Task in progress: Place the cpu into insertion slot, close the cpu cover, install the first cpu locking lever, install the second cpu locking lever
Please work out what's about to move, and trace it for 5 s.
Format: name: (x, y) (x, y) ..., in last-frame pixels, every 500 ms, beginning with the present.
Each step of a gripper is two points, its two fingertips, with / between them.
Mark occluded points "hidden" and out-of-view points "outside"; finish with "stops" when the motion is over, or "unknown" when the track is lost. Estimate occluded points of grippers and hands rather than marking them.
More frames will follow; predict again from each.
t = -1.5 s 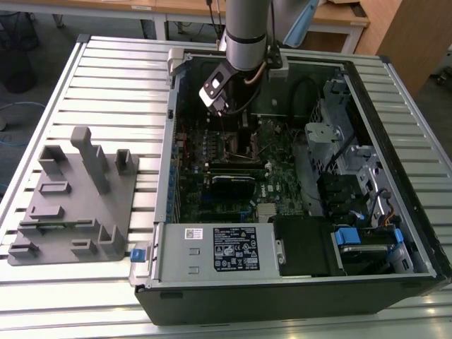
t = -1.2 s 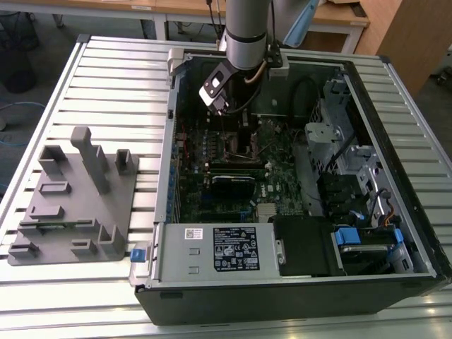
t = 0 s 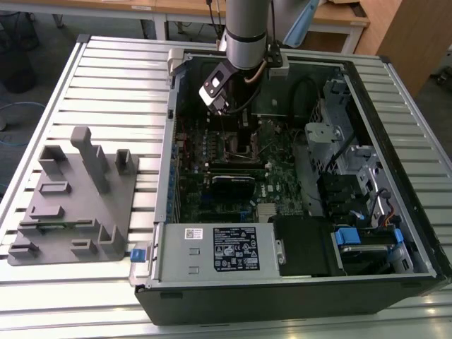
black robot gripper: (242, 152)/(242, 131) (241, 148)/(241, 134) (241, 145)/(241, 137) (241, 143)/(241, 139) stops

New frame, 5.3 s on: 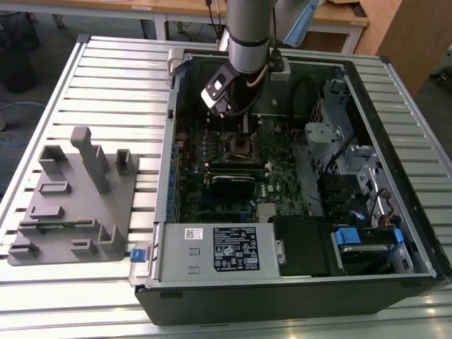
black robot gripper: (241, 145)/(241, 143) (241, 146)/(241, 144) (241, 147)/(241, 144) (241, 148)/(241, 145) (241, 148)/(241, 145) (241, 148)/(241, 145) (241, 144)/(241, 141) (242, 139)/(242, 137) stops

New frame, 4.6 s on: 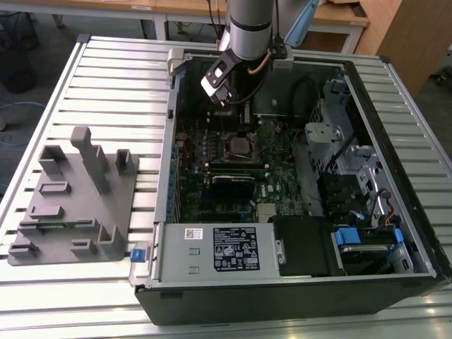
black robot gripper: (242, 137)/(242, 134) (242, 136)/(242, 133) (242, 136)/(242, 133) (242, 135)/(242, 132) (243, 134)/(243, 131) (243, 131)/(243, 128) (244, 128)/(244, 125) (244, 126)/(244, 123) stops

